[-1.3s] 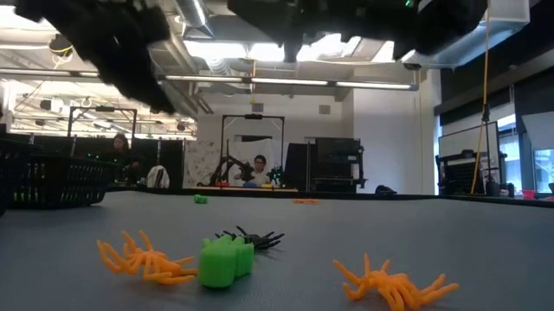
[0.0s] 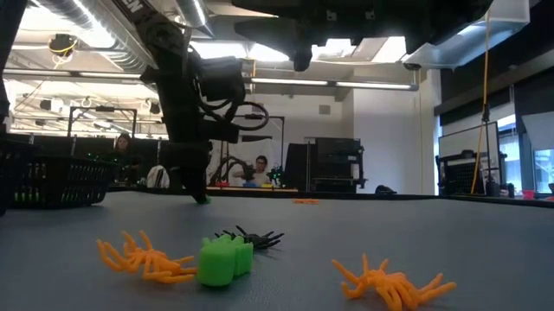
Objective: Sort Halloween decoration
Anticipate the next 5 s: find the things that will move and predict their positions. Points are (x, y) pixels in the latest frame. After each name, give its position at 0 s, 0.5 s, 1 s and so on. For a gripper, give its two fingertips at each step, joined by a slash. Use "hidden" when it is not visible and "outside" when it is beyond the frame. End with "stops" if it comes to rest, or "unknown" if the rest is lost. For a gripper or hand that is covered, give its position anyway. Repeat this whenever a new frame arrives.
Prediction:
small green toy: (203, 200) (163, 166) (124, 132) (84, 98) hidden hidden hidden hidden hidden hidden hidden
black toy spider: (251, 239) (251, 239) (251, 239) (251, 239) (251, 239) (251, 239) (251, 239) (247, 237) (242, 234) (150, 226) (122, 223)
chunky green toy: (225, 261) (225, 261) (225, 261) (225, 261) (225, 261) (225, 261) (225, 261) (238, 260) (254, 259) stops
robot's left gripper: (201, 203)/(198, 210) (195, 207)/(194, 208) (148, 146)/(147, 147) (83, 106)/(75, 101) (130, 85)/(115, 75) outside outside outside stops
robot's right gripper: (231, 2)/(234, 29) (231, 2)/(234, 29) (231, 4)/(235, 31) (231, 4)/(235, 32) (232, 20)/(237, 46) (261, 3)/(252, 39) (258, 89)/(250, 118) (240, 253)/(245, 238) (258, 252)/(259, 245) (289, 191)/(289, 191) (215, 107)/(217, 110)

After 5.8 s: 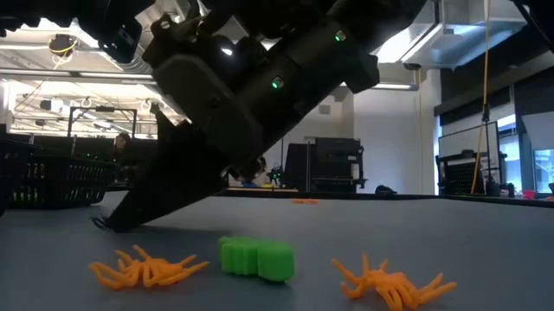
black toy spider: (113, 224) (122, 218) (66, 210) (52, 208) (52, 208) (52, 208) (53, 208) (53, 208) (54, 208) (166, 139) (232, 94)
black plastic basket: (59, 181) (59, 181) (59, 181) (59, 181) (52, 179) (45, 181) stops
robot's left gripper: outside outside (151, 4)/outside (129, 106)/(114, 93) (58, 162)/(30, 158) (75, 171)/(46, 170) (71, 174)/(38, 175) (72, 210)/(39, 216) (57, 216)/(56, 216) (160, 149)/(160, 149) (234, 102)/(234, 102)
robot's right gripper: (120, 231)/(137, 225) (139, 232)/(140, 231) (190, 148)/(190, 148) (199, 159)/(201, 158) (205, 88)/(207, 89) (237, 29)/(238, 32) (254, 33)/(255, 36) (290, 44)/(290, 48) (288, 35)/(288, 39) (286, 31)/(287, 35) (258, 82)/(265, 94)

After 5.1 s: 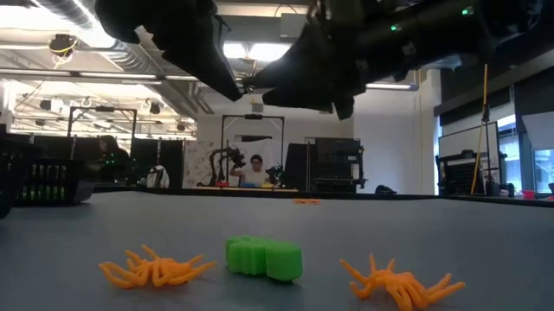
robot's left gripper: (239, 99)/(239, 99) (249, 91)/(249, 91) (249, 91)/(249, 91) (245, 88)/(241, 88) (212, 46)/(204, 42) outside outside outside outside outside outside
robot's right gripper: (253, 86)/(263, 101) (245, 69)/(256, 88) (250, 82)/(251, 83) (250, 77)/(251, 78) (343, 51)/(342, 53) outside outside (396, 128)/(400, 132) (315, 177)/(324, 178) (311, 207)/(320, 207) (310, 201)/(311, 201)

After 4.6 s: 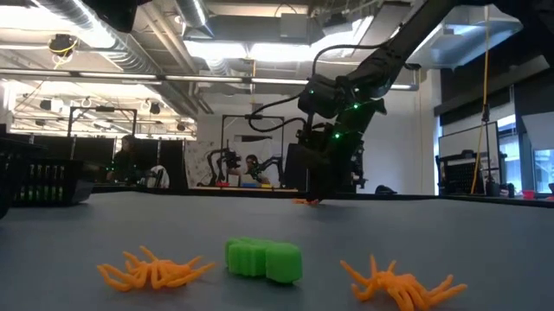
flat orange toy: (311, 201) (310, 197) (252, 131) (222, 95) (192, 59) (174, 39) (174, 45) (166, 43) (131, 15) hidden hidden
robot's left gripper: outside outside (161, 14)/outside (160, 45)/(154, 20) (172, 61)/(170, 40) (167, 59)/(159, 34) (172, 60)/(169, 38) (170, 52)/(170, 51) (104, 10)/(104, 10) outside outside
robot's right gripper: (311, 207)/(318, 207) (305, 195)/(305, 195) (247, 129)/(247, 129) (183, 27)/(183, 27) (170, 23)/(170, 23) (163, 33)/(163, 33) (163, 35)/(163, 35) (160, 33)/(161, 34) outside outside (226, 36)/(240, 46)

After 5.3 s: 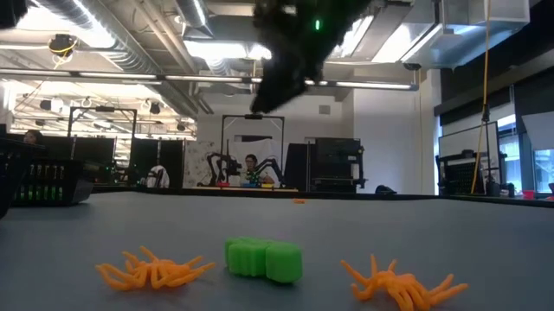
robot's left gripper: outside outside outside outside (125, 11)/outside (155, 42)/(142, 21) (202, 78)/(201, 60) (206, 78)/(205, 59) (209, 69)/(208, 52) (210, 60)/(210, 60) (172, 41)/(172, 41)
robot's right gripper: (253, 111)/(265, 112) (295, 174)/(310, 174) (294, 199)/(308, 201) (301, 199)/(301, 199) (250, 131)/(252, 133) (210, 50)/(211, 52) (202, 62)/(203, 64) (198, 49)/(199, 51) (198, 48)/(199, 50) (197, 46)/(200, 52) outside/(209, 14)

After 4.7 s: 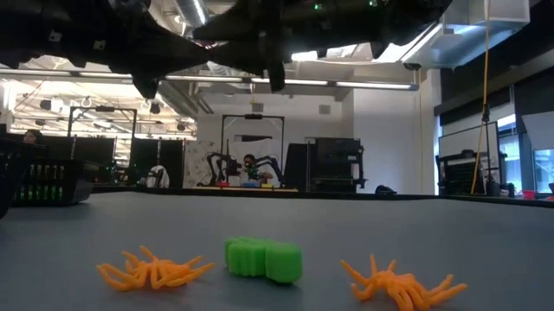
orange toy spider: (400, 285) (400, 285) (400, 285) (400, 285) (400, 285) (400, 285) (400, 285) (400, 285) (400, 285) (400, 285) (389, 281)
robot's left gripper: (208, 56)/(208, 56) outside outside outside outside outside outside outside outside stops
robot's right gripper: (193, 34)/(201, 53) outside/(211, 5) outside/(212, 10) outside/(216, 31) (276, 37)/(269, 86) (318, 28)/(298, 89) (324, 134)/(307, 163) (323, 140)/(308, 169) (338, 136)/(316, 172) (472, 197)/(373, 215) outside/(358, 284)

